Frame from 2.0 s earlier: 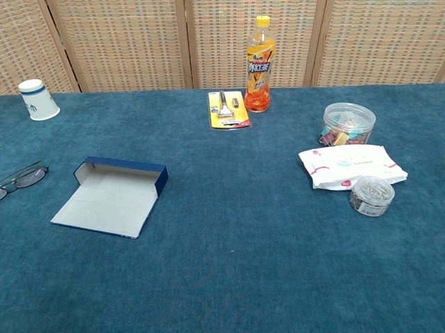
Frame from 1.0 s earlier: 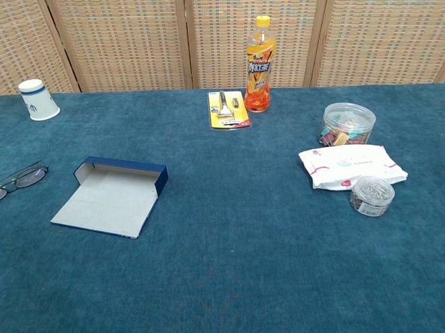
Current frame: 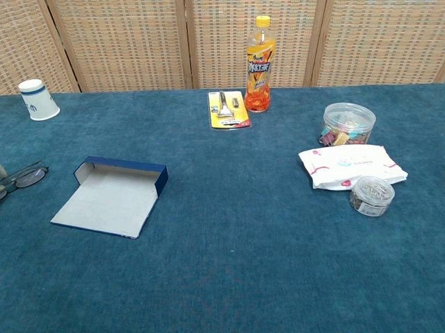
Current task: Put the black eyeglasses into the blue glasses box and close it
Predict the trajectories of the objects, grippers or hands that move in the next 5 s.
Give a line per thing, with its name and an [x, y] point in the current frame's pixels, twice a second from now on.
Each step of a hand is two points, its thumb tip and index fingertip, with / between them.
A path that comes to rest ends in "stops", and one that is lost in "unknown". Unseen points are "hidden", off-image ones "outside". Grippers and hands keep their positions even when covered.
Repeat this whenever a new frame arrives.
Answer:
black eyeglasses: [16, 181] [16, 181] [17, 180] [17, 173] [26, 144] [89, 153] [105, 176] [111, 188] [115, 191] stops
left robot hand: [3, 189]/[7, 178] [8, 190]/[9, 182] [10, 187]/[10, 182] [9, 178]/[9, 173] [15, 147]/[17, 144] [81, 152]/[83, 151] [99, 173]/[103, 171] [102, 184]/[107, 181] [104, 189]/[111, 178] [93, 188]/[119, 144] [101, 198]/[133, 135]

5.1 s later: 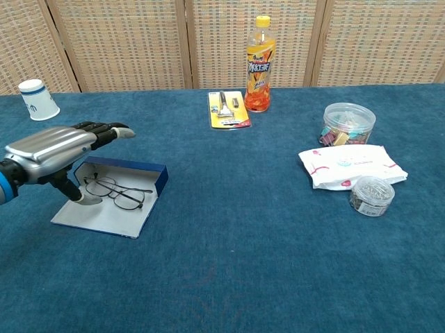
black eyeglasses: [117, 192] [121, 186] [123, 180] [123, 180] [123, 180] [123, 180] [124, 180] [124, 179] [130, 172] [135, 168] [128, 173]
blue glasses box: [113, 195] [113, 195] [113, 195] [113, 195] [113, 195] [113, 195] [113, 194] [113, 194] [120, 183] [128, 173] [121, 177]
left robot hand: [102, 200]/[135, 135] [119, 184]/[152, 123] [115, 178]/[148, 120] [90, 187]/[122, 129] [75, 213]/[100, 167] [77, 230]/[99, 190] [81, 232]/[102, 195] [85, 230]/[103, 197] [86, 211]/[103, 192] [96, 183]/[109, 171] [92, 188]/[98, 180]

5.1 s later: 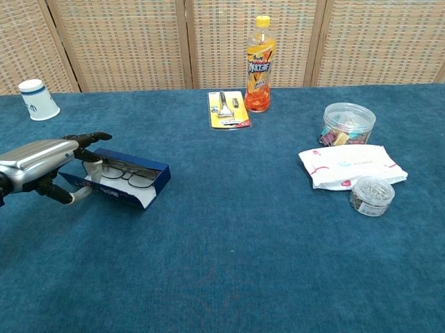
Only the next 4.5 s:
black eyeglasses: [127, 174] [85, 201] [64, 217] [67, 219] hidden hidden hidden hidden hidden hidden
blue glasses box: [120, 178] [77, 201] [60, 214] [67, 214] stops
left robot hand: [91, 189]/[96, 182] [36, 199]/[44, 193] [25, 206]/[34, 200] [43, 197]/[62, 174] [43, 193]/[81, 141] [22, 221]/[76, 152] [45, 229]/[95, 170] [51, 223]/[80, 191] [46, 216]/[80, 167] [39, 208]/[85, 139]

